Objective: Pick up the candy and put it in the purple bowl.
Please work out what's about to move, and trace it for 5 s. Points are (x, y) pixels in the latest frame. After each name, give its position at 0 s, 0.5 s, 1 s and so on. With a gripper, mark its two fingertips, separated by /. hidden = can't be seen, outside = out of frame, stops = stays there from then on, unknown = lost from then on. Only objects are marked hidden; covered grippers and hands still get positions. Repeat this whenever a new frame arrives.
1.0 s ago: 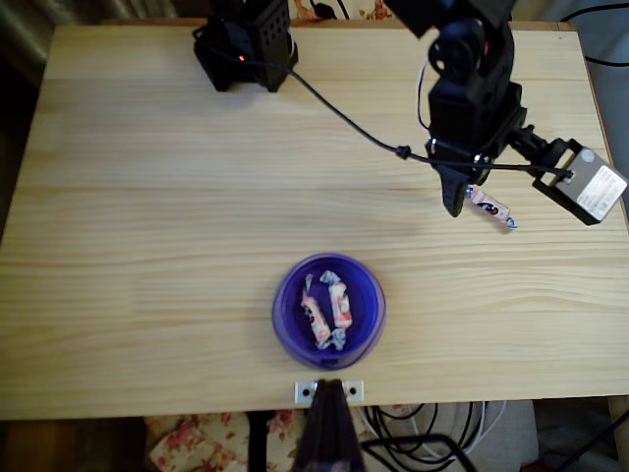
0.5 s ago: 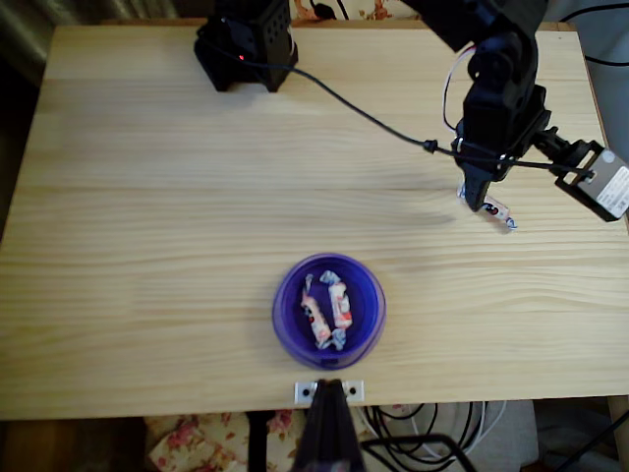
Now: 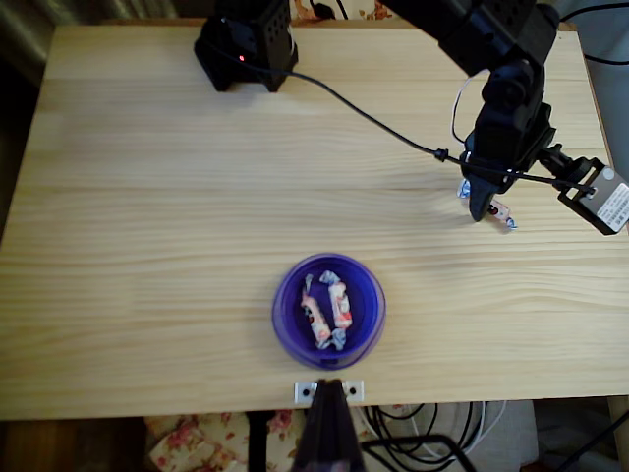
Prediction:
pink and white wrapped candy: (488, 206) (502, 200) (490, 199) (468, 201) (385, 257) hidden (350, 304) stops
gripper: (503, 195)/(479, 221) (512, 200)/(505, 207) (496, 199)/(488, 206) (486, 201)/(476, 208) (396, 253)/(384, 258) (338, 287)/(326, 290) (329, 289)/(296, 297) (357, 255)/(357, 255) (308, 228)/(308, 228) (253, 211)/(253, 211) (244, 198)/(244, 198)

